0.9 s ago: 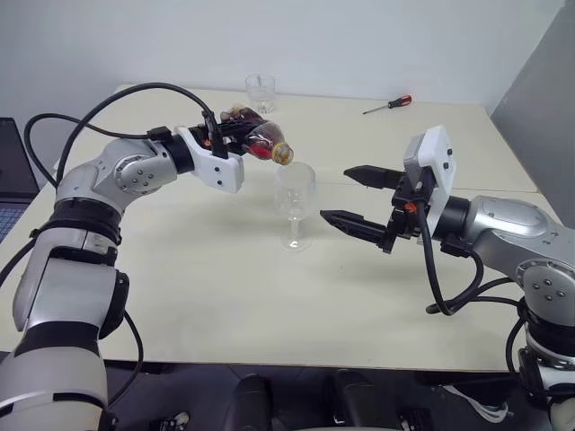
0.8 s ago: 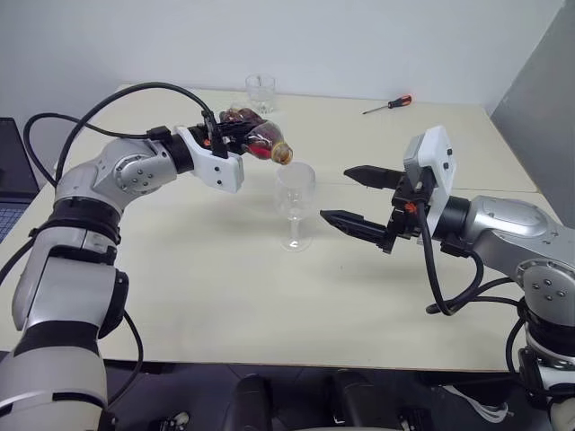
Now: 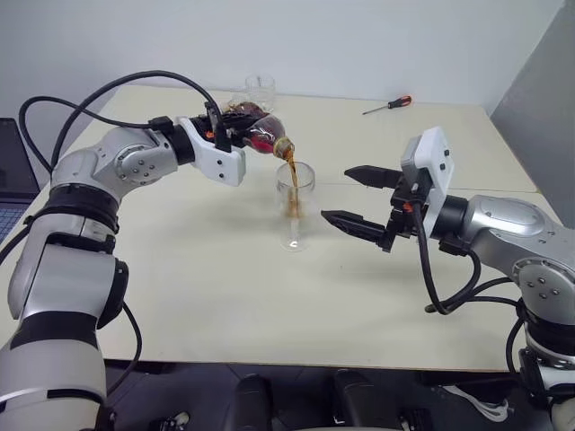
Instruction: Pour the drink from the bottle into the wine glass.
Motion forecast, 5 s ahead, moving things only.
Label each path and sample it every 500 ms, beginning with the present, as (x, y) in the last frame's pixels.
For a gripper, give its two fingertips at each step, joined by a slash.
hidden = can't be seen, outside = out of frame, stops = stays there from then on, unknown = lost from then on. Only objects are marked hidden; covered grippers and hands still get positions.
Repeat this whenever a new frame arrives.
plastic drink bottle with red label: (258, 127) (259, 130) (259, 131) (260, 132) (260, 130) (260, 128) (260, 128) (260, 116) (208, 142) (190, 160) (185, 173)
left gripper: (261, 117)/(254, 140) (261, 120)/(255, 143) (262, 122)/(256, 144) (262, 123)/(256, 145) (262, 121)/(256, 144) (262, 119)/(256, 142) (262, 119)/(256, 142) (258, 106)/(257, 129) (195, 141)/(218, 148) (171, 160)/(204, 163) (161, 175)/(200, 177)
right gripper: (344, 172)/(321, 213) (343, 173)/(320, 214) (343, 174)/(320, 215) (342, 175)/(320, 217) (342, 176)/(320, 217) (342, 177)/(321, 218) (342, 177)/(321, 219) (344, 177)/(323, 219) (352, 172)/(329, 209) (351, 166)/(329, 204) (348, 158)/(326, 197)

